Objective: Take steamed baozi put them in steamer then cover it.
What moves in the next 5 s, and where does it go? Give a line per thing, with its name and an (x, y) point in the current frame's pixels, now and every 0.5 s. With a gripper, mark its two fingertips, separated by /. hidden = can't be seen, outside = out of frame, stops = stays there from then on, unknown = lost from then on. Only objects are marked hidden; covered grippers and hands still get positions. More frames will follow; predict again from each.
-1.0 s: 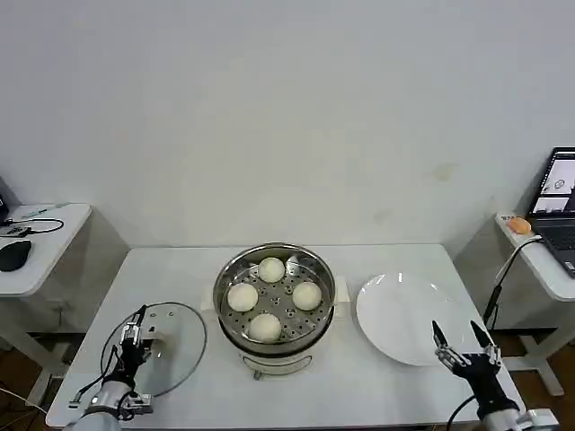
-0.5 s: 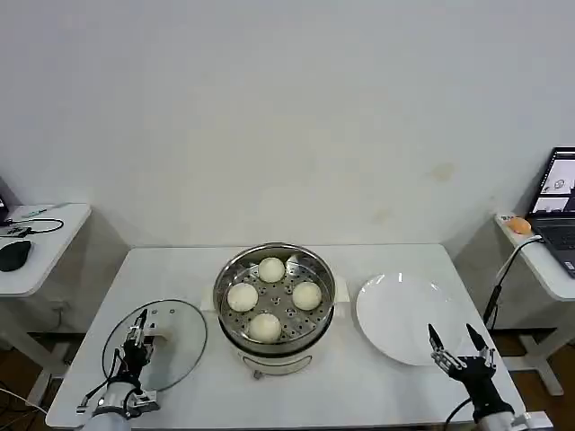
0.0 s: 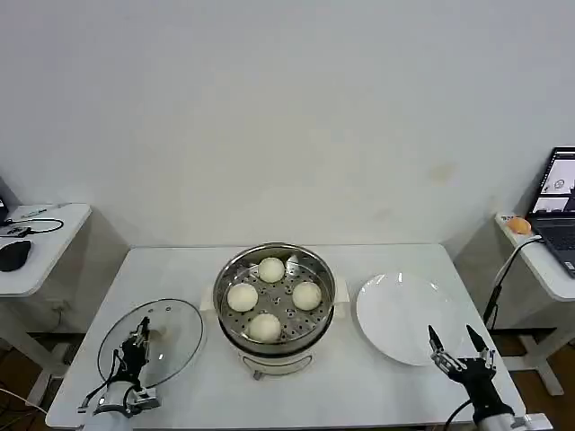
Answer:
glass lid with cream handle: (150, 344) (147, 347) (121, 322) (126, 281) (195, 276) (229, 282) (254, 292) (265, 293) (269, 292) (272, 292) (274, 293)
robot's left gripper: (153, 319)/(153, 319) (150, 321)/(150, 321) (123, 296)/(123, 296) (122, 248)/(122, 248) (190, 243)/(190, 243) (228, 250)/(228, 250) (254, 260)/(254, 260) (267, 262)/(267, 262) (273, 262)/(273, 262) (277, 262)/(277, 262) (281, 263)/(281, 263)
robot's right gripper: (434, 320)/(467, 321) (436, 316)/(469, 317) (440, 312)/(473, 313) (447, 311)/(481, 312) (453, 313)/(489, 314) (452, 309)/(489, 310) (453, 305)/(489, 307) (452, 307)/(487, 308) (448, 309)/(483, 311) stops

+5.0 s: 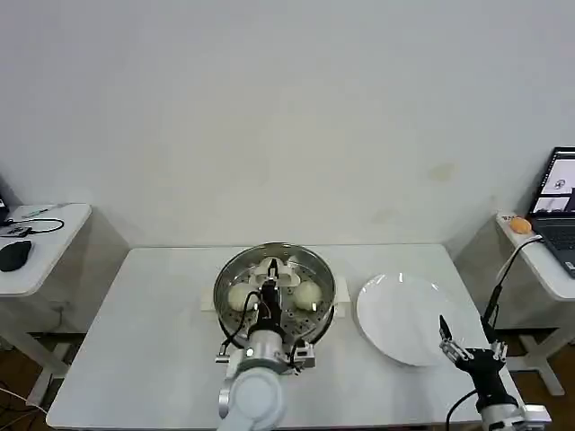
robot's left gripper: (281, 263)/(281, 263) (280, 260)/(280, 260) (280, 263)/(280, 263) (281, 264)/(281, 264) (277, 250)/(282, 274) (269, 247)/(277, 271) (246, 245)/(259, 271) (209, 243)/(233, 269) (177, 276)/(210, 294) (157, 307)/(193, 320) (155, 321)/(192, 333)
robot's right gripper: (446, 311)/(481, 313) (446, 311)/(481, 313) (446, 311)/(481, 313) (447, 312)/(482, 314) (446, 312)/(481, 314) (444, 313)/(478, 315) (440, 315)/(474, 316) (435, 313)/(469, 314) (417, 314)/(451, 312) (410, 323)/(443, 320) (408, 324)/(442, 322)

